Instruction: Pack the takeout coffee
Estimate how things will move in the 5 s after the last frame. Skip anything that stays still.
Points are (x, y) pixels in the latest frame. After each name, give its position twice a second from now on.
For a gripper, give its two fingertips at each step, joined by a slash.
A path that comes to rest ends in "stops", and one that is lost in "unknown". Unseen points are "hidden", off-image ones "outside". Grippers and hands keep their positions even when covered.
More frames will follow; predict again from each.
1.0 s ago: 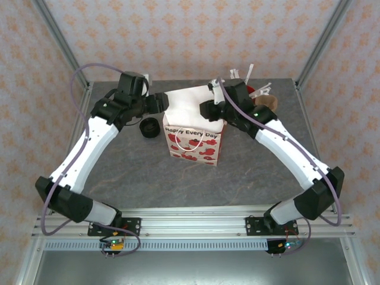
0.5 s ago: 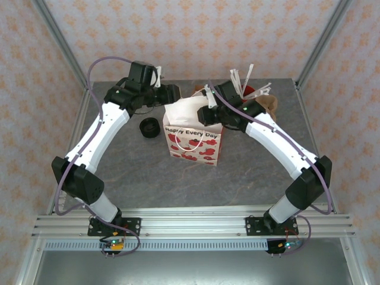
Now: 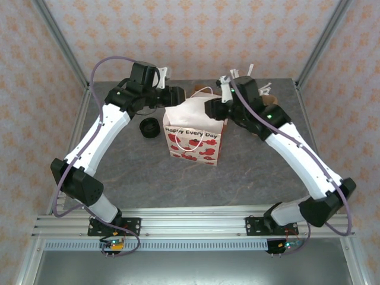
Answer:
white paper napkin: (194, 115) (195, 116) (194, 119) (193, 121) (192, 122) (192, 125) stops
robot's left gripper: (175, 97)/(184, 96) (177, 99)/(186, 99) (172, 97)/(182, 96) (170, 98)/(180, 98) (169, 100)/(179, 99) (165, 99)/(176, 99) (113, 120)/(136, 115) (101, 142)/(124, 135) (112, 135)/(133, 132) stops
robot's right gripper: (207, 105)/(216, 103) (205, 100)/(218, 97) (208, 103)/(208, 103) (209, 117)/(209, 116) (210, 121)/(214, 119) (214, 115)/(224, 110) (256, 114)/(282, 117) (265, 139)/(287, 146) (265, 135)/(286, 142) (258, 134)/(278, 139) (259, 131)/(279, 137)

